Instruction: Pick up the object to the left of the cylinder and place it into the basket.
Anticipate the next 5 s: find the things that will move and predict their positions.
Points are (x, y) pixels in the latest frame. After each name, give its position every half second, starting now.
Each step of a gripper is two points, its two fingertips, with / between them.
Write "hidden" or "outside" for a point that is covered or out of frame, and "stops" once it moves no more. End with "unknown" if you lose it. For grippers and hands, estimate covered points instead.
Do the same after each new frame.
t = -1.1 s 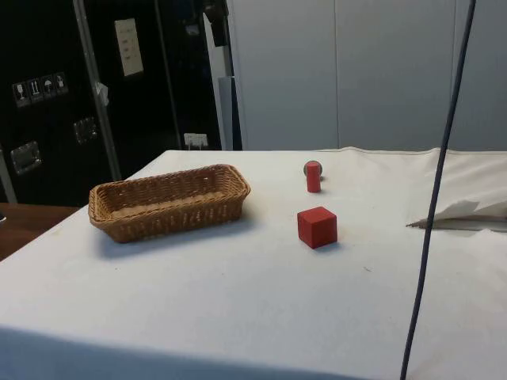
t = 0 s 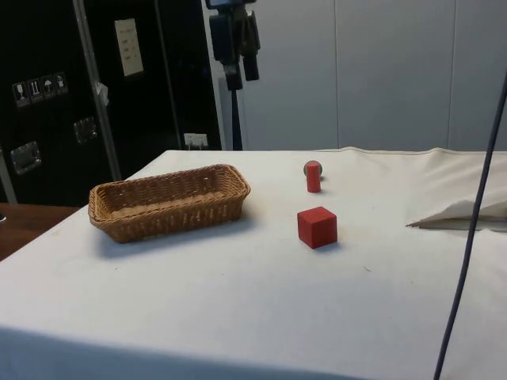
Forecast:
black robot gripper: (235, 88)/(253, 78) (255, 107)/(270, 96) (273, 131)/(284, 119) (288, 151)/(294, 137) (303, 170)/(303, 155) (311, 188)/(307, 170) (318, 208)/(309, 187) (321, 217)/(311, 196) (323, 224)/(313, 204) (324, 230)/(315, 211) (325, 231)/(315, 213)

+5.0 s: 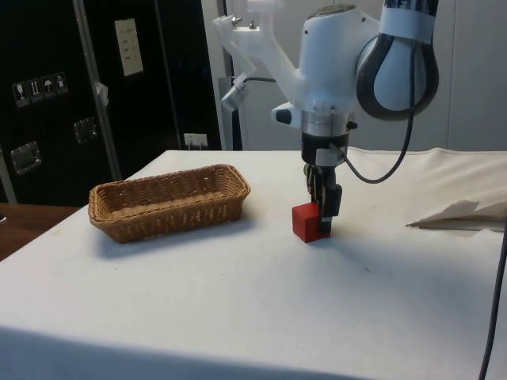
red cube: (311, 222) (286, 210) (265, 197) (240, 177) (217, 156) (200, 143) (194, 151) (190, 175) (186, 190) (183, 195) (183, 196)
black robot gripper: (325, 231)/(315, 213) (299, 220)/(292, 202) (276, 207)/(272, 190) (251, 188)/(249, 172) (227, 168)/(228, 153) (209, 154)/(212, 141) (203, 162)/(205, 149) (197, 187)/(199, 173) (192, 203)/(195, 187) (191, 208)/(193, 187) (184, 193)/(187, 173)

